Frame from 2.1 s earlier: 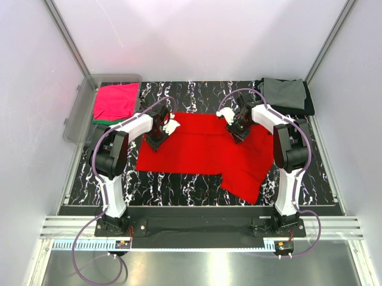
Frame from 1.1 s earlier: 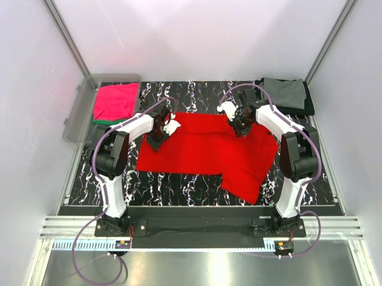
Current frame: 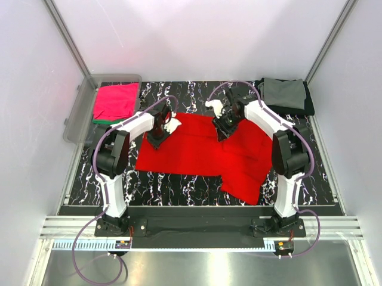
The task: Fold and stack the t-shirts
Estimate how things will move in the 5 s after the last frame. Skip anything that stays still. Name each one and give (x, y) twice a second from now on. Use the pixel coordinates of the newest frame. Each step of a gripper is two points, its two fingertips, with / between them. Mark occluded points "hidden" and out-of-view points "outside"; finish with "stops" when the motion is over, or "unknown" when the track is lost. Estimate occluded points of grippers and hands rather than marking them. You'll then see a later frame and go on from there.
red t-shirt: (213, 151) (213, 150) (214, 147) stops
robot's left gripper: (156, 149)/(156, 149) (153, 129)/(153, 129) (151, 131)/(151, 131) (150, 132)/(150, 132) (153, 101)/(167, 113) (149, 145)/(158, 153) (147, 147)/(156, 155) (145, 146)/(154, 154) (140, 153)/(145, 159) (139, 159)/(144, 166) (144, 168)/(147, 175)
robot's right gripper: (219, 141)/(222, 138) (251, 130)/(254, 129) (253, 123)/(255, 122) (252, 119)/(255, 117) (256, 122)/(263, 115) (264, 189)/(264, 180) (262, 194)/(260, 185) (257, 195)/(254, 188) (257, 190)/(257, 190) stops

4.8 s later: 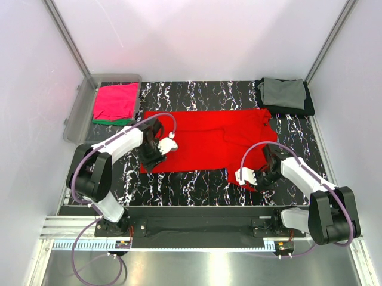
red t-shirt: (214, 144) (214, 145) (211, 148) (209, 146) (207, 140) (207, 137) stops
robot's left gripper: (146, 164)/(150, 171) (144, 170)/(147, 176) (140, 176)/(140, 176) (143, 164)/(143, 164) (140, 149)/(140, 149) (141, 139)/(141, 139) (142, 136)/(142, 136) (141, 123)/(144, 128) (143, 133)/(145, 136) (144, 147)/(147, 150) (145, 148)/(147, 151)
robot's right gripper: (257, 190)/(257, 190) (257, 190)/(257, 190) (259, 189)/(259, 189) (257, 167)/(257, 167) (260, 134)/(260, 134) (256, 123)/(256, 123) (253, 119)/(253, 119) (252, 117)/(253, 115) (250, 123)/(253, 120) (241, 143)/(244, 138) (237, 142)/(239, 138)

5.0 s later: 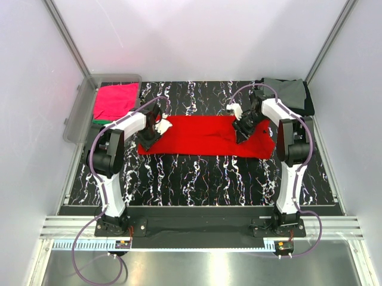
red t-shirt: (207, 136) (207, 136) (207, 136) (207, 136) (204, 142) (202, 151) (199, 149) (203, 145) (205, 150) (205, 149) (203, 147)
robot's left gripper: (145, 148)/(147, 151) (145, 147)/(147, 150) (139, 142)/(143, 150) (141, 149)/(145, 156) (141, 169)/(141, 169) (147, 191)/(147, 191) (157, 190)/(157, 190) (194, 189)/(194, 189) (205, 169)/(206, 185) (180, 176)/(182, 187) (186, 174)/(189, 185)
robot's right gripper: (237, 143)/(239, 139) (225, 115)/(227, 112) (235, 126)/(239, 122) (242, 147)/(246, 144) (247, 145)/(251, 142) (242, 140)/(247, 138) (231, 122)/(235, 120) (222, 110)/(228, 106) (224, 104)/(233, 99) (230, 134)/(238, 133) (221, 122)/(229, 121)

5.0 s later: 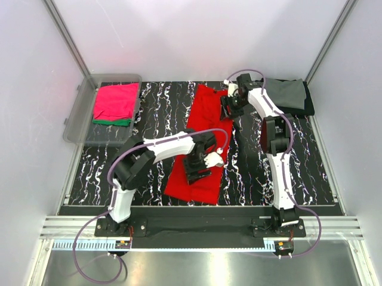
red t-shirt: (203, 147) (207, 140) (207, 140) (207, 140) (207, 140) (207, 139) (209, 126) (209, 120) stops
robot's left gripper: (188, 173)/(191, 184) (198, 165)/(202, 178) (173, 157)/(187, 165) (169, 184)/(180, 183) (173, 187)/(179, 186) (179, 190)/(179, 190) (187, 150)/(187, 150) (188, 127)/(188, 127) (187, 115)/(188, 115) (173, 128)/(183, 127) (180, 146)/(187, 144)
robot's right gripper: (221, 121)/(229, 120) (219, 117)/(227, 115) (230, 161)/(240, 162) (229, 185)/(237, 190) (223, 192)/(230, 196) (226, 192)/(226, 192) (229, 167)/(229, 167) (229, 134)/(229, 134) (227, 121)/(227, 121) (229, 139)/(235, 143) (228, 147)/(233, 150)

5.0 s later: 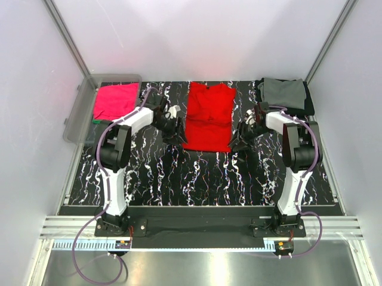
red t-shirt: (209, 118) (209, 118) (210, 118) (213, 119) (213, 127) (213, 125) (215, 118) stops
robot's left gripper: (179, 145)/(187, 143) (185, 150)/(187, 149) (187, 148)/(187, 148) (187, 135)/(187, 135) (190, 140)/(190, 140) (195, 113)/(195, 113) (181, 98)/(195, 102) (186, 116)/(196, 118) (187, 128)/(196, 126) (191, 128)/(198, 126) (193, 131)/(201, 129)
robot's right gripper: (228, 146)/(233, 150) (228, 147)/(231, 150) (227, 154)/(227, 154) (232, 148)/(232, 148) (235, 147)/(235, 147) (240, 115)/(240, 115) (236, 104)/(242, 110) (240, 113)/(245, 119) (231, 117)/(236, 123) (224, 119)/(229, 124) (225, 125)/(225, 125)

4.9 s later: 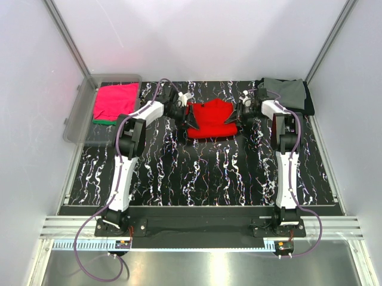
red t-shirt: (212, 120) (219, 119) (253, 100) (264, 91) (277, 88) (280, 87) (281, 90) (282, 90) stops
robot's left gripper: (194, 131)/(199, 129) (183, 122)/(193, 122) (181, 114)/(192, 117) (189, 117)/(199, 122) (189, 118)/(200, 123) (192, 120)/(203, 126) (191, 120)/(202, 127) (193, 122)/(204, 129) (194, 123)/(205, 130) (189, 121)/(200, 129) (175, 134)/(186, 142)
robot's right gripper: (225, 124)/(225, 125) (235, 117)/(235, 117) (262, 93)/(262, 93) (271, 85)/(271, 85) (288, 80)/(288, 80) (293, 76)/(293, 76) (300, 86)/(300, 86) (303, 87)/(303, 87) (302, 93)/(306, 92) (289, 76)/(297, 73) (261, 81)/(268, 78)

